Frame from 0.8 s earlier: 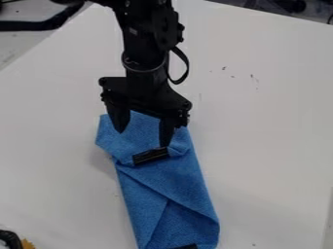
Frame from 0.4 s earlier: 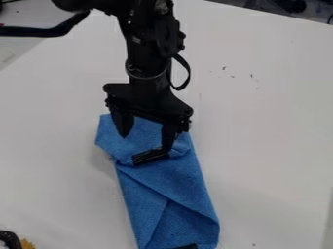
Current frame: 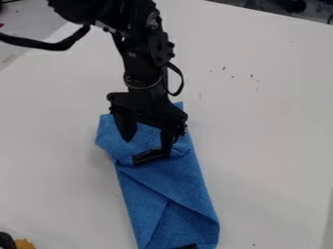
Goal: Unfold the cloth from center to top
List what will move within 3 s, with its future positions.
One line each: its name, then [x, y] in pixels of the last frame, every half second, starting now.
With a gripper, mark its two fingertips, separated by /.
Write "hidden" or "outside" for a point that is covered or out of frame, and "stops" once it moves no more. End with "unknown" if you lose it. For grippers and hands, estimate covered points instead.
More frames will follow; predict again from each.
blue cloth: [160, 178] [160, 178] [160, 178] [160, 179] [160, 175] [160, 171] [160, 166]
black robot gripper: [128, 142]/[166, 156] [133, 152]/[170, 162] [141, 159]/[166, 164] [149, 162]/[159, 163] [148, 142]/[155, 143] [146, 118]/[152, 118] [143, 93]/[148, 93]

